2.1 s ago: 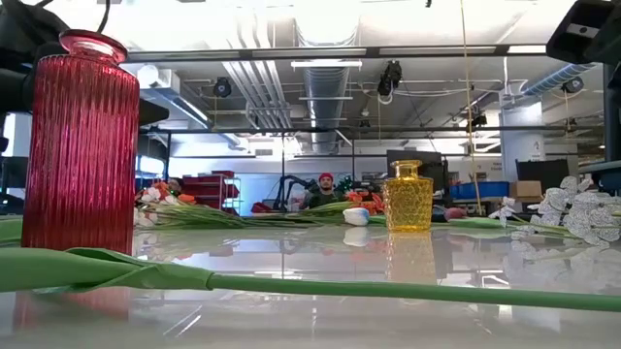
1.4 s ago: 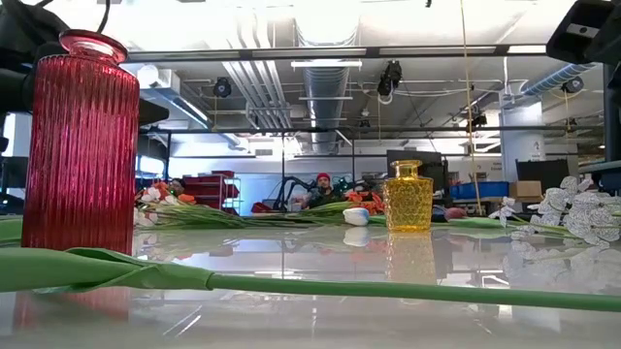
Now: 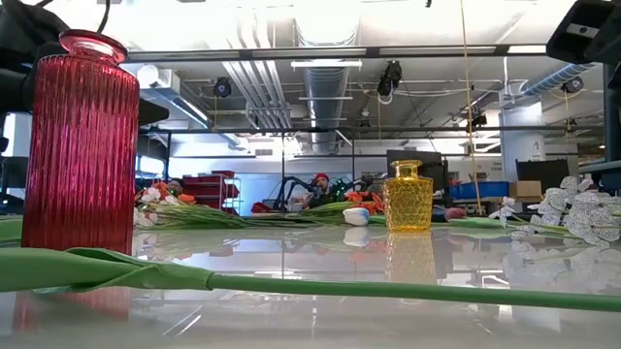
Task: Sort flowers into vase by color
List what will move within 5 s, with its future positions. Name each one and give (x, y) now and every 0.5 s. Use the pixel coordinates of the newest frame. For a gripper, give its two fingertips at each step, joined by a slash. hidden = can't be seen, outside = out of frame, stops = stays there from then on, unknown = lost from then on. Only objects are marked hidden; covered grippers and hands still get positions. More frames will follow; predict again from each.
robot's left gripper: (169, 115)/(169, 115) (169, 115)/(169, 115) (172, 74)/(172, 74) (175, 52)/(175, 52) (175, 37)/(175, 37) (169, 23)/(169, 23) stops
robot's right gripper: outside (601, 55)/(559, 44) (554, 70)/(535, 44) (505, 99)/(503, 66) (491, 98)/(502, 68) (535, 55)/(563, 15) (582, 28)/outside outside/(613, 21) (596, 39)/(545, 58) (556, 40)/(549, 8) (564, 9)/outside

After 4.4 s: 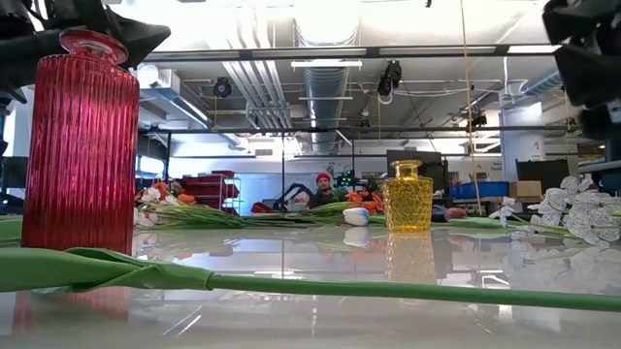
robot's left gripper: (171, 29)/(171, 29) (170, 26)/(170, 26) (167, 20)/(167, 20) (169, 30)/(168, 30) (182, 51)/(182, 51) (186, 59)/(186, 59) stops
robot's right gripper: (559, 54)/(545, 25) (560, 13)/outside (499, 1)/(485, 11) (426, 44)/(424, 59) (413, 59)/(416, 72) (395, 58)/(400, 72) (442, 133)/(456, 139) (478, 173)/(498, 177) (489, 202)/(517, 206) (482, 226)/(504, 229) (489, 228)/(494, 229)

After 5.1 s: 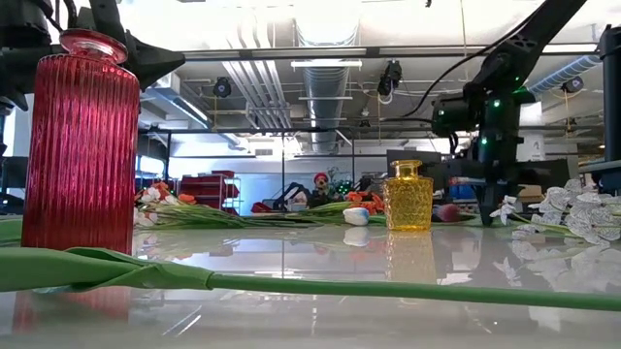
red tulip: (474, 217) (467, 175) (472, 134) (440, 89) (420, 72) (417, 84) (414, 95) (412, 106) (413, 112) (415, 118) (416, 121)
robot's left gripper: (186, 59)/(186, 59) (186, 61)/(186, 61) (186, 60)/(186, 60) (185, 60)/(185, 60) (185, 62)/(185, 62) (185, 62)/(185, 62) (185, 62)/(185, 62) (185, 62)/(185, 62) (185, 59)/(185, 59) (209, 52)/(209, 52) (196, 70)/(196, 70)
robot's right gripper: (488, 226)/(490, 226) (463, 169)/(464, 170) (470, 139)/(471, 140) (420, 63)/(420, 64) (420, 53)/(420, 55) (414, 59)/(414, 60) (411, 71)/(412, 78) (412, 83)/(414, 100) (418, 87)/(425, 112) (433, 93)/(444, 115) (463, 111)/(478, 132)

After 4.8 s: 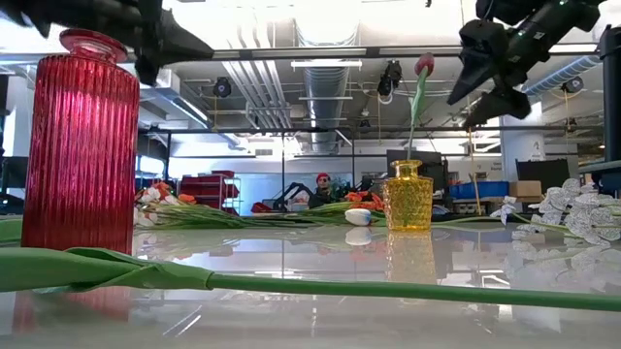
pale tulip with long green stem: (12, 231) (12, 231) (12, 231) (12, 231) (12, 231) (12, 231) (13, 229) (14, 210) (79, 133) (116, 32) (82, 23)
robot's left gripper: (214, 53)/(214, 53) (161, 79)/(161, 79) (125, 75)/(125, 75) (13, 129)/(15, 127) outside/(8, 196) outside/(5, 236) outside (14, 229)/(15, 229) (98, 138)/(98, 138) (170, 21)/(170, 21) outside
robot's right gripper: (451, 104)/(465, 126) (470, 112)/(484, 133) (488, 117)/(498, 139) (494, 113)/(501, 137) (493, 113)/(499, 137) (492, 113)/(499, 137) (489, 112)/(495, 135) (487, 111)/(493, 134) (484, 110)/(490, 133) stops

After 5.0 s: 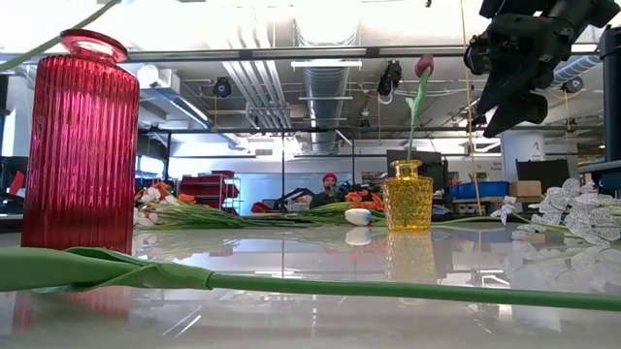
pale tulip with long green stem: (82, 23) (64, 9) (93, 4) hidden (115, 16) (113, 17) (108, 18) (107, 20) (119, 22) stops
robot's left gripper: outside outside outside outside outside outside outside outside outside (102, 29)/outside (116, 115)/(121, 100)
robot's right gripper: (480, 111)/(486, 133) (478, 110)/(485, 133) (471, 105)/(477, 129) (469, 105)/(476, 129) (470, 109)/(476, 132) (473, 118)/(480, 140) (468, 114)/(474, 137) (468, 114)/(474, 137) (468, 114)/(475, 137) (484, 117)/(496, 144) (498, 106)/(511, 139)

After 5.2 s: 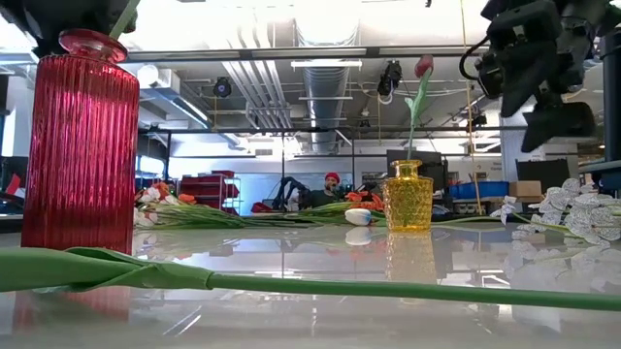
glittery white flower bunch: (574, 213) (574, 213) (574, 213) (574, 213) (574, 213) (574, 213) (574, 213) (573, 214) (562, 202) (530, 133) (490, 47)
robot's left gripper: (136, 119)/(140, 109) (158, 117)/(158, 106) (158, 118)/(159, 112) (141, 122)/(139, 117) (151, 108)/(145, 98) (157, 101)/(152, 90) (158, 102)/(154, 91) (160, 97)/(156, 85) (162, 91)/(159, 79) (165, 73)/(161, 60) (165, 68)/(160, 55)
robot's right gripper: (508, 112)/(526, 145) (605, 114)/outside (619, 131)/outside (586, 124)/(612, 148) (615, 147)/outside outside outside outside outside outside outside

